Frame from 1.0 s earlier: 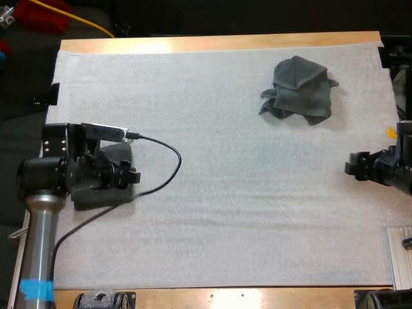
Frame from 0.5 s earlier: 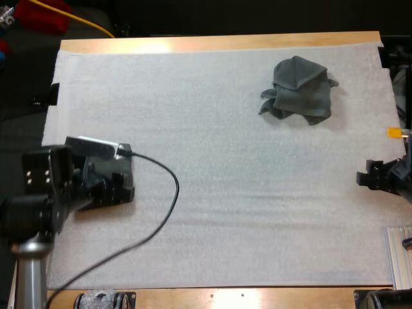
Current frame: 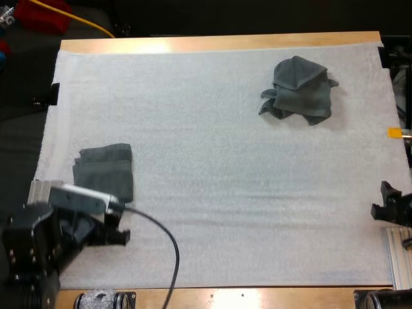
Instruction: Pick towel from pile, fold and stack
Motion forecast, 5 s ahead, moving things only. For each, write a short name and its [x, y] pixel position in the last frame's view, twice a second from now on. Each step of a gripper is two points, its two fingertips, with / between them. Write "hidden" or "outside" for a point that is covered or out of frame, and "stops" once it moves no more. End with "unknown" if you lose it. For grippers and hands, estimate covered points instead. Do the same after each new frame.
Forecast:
robot's left gripper: [88, 201]/[121, 203] [93, 249]/[126, 254] [94, 271]/[127, 277] [94, 271]/[127, 277] [91, 242]/[124, 250] [101, 229]/[132, 235] [101, 227]/[132, 233] [101, 227]/[132, 233] [102, 227]/[133, 234] [106, 227]/[137, 237] [106, 227]/[137, 237]
robot's right gripper: [386, 189]/outside [398, 207]/outside [394, 229]/outside [399, 223]/outside [396, 205]/outside [381, 206]/outside [380, 210]/outside stops

